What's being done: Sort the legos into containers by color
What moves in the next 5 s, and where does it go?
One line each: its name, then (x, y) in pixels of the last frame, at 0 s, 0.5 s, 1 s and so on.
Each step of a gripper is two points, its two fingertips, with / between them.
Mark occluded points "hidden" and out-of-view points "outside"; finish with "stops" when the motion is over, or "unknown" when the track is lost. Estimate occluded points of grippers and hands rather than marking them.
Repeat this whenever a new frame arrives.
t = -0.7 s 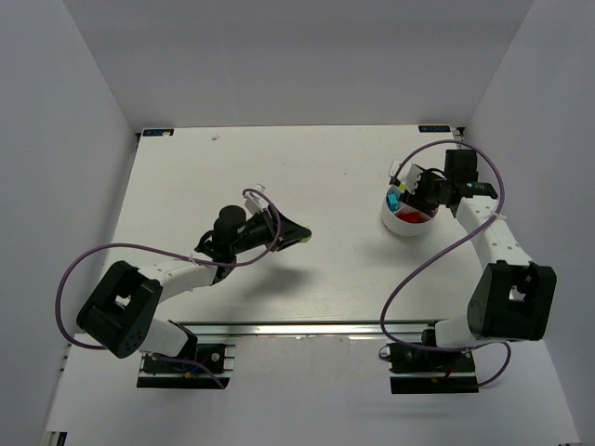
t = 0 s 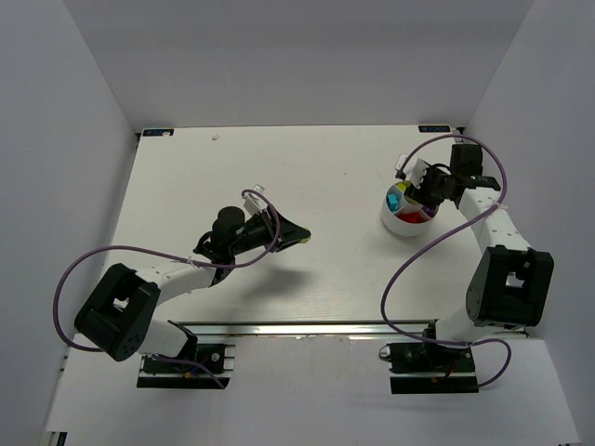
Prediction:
lime green lego brick: (304, 238) (304, 238) (304, 238) (310, 236) (318, 238) (314, 242) (315, 236) hidden (355, 206) hidden hidden
robot's left gripper: (306, 237)/(310, 233) (306, 237)/(310, 233) (306, 237)/(310, 233) (307, 236)/(311, 233) (318, 243)/(321, 247) (313, 234)/(320, 243) (314, 229)/(322, 238) (316, 225)/(324, 234) (304, 214)/(326, 232) (284, 216)/(312, 223) (279, 222)/(307, 226)
robot's right gripper: (416, 197)/(423, 182) (413, 199)/(421, 181) (411, 201)/(419, 182) (406, 183)/(416, 163) (346, 223)/(348, 208) (320, 220)/(329, 215) (313, 225)/(326, 220) (310, 231)/(319, 227) (319, 224)/(324, 222) (401, 181)/(409, 179) (421, 185)/(428, 183)

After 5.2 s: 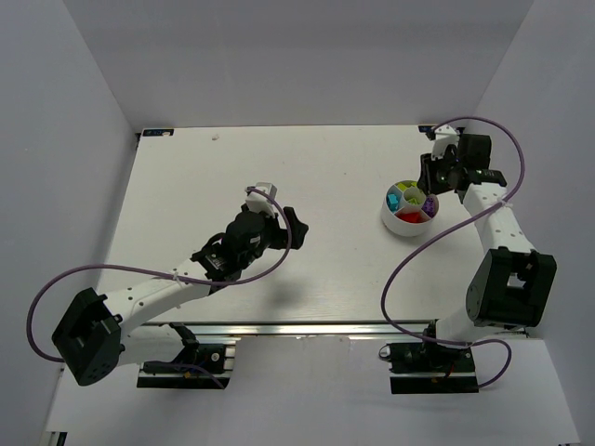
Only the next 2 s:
robot's left gripper: (279, 222)/(306, 225) (279, 222)/(306, 225) (276, 221)/(303, 221) (279, 211)/(305, 208) (276, 209)/(302, 205)
robot's right gripper: (419, 184)/(427, 182) (412, 188)/(426, 184) (408, 181)/(433, 169) (403, 175)/(430, 166) (404, 191)/(432, 183)

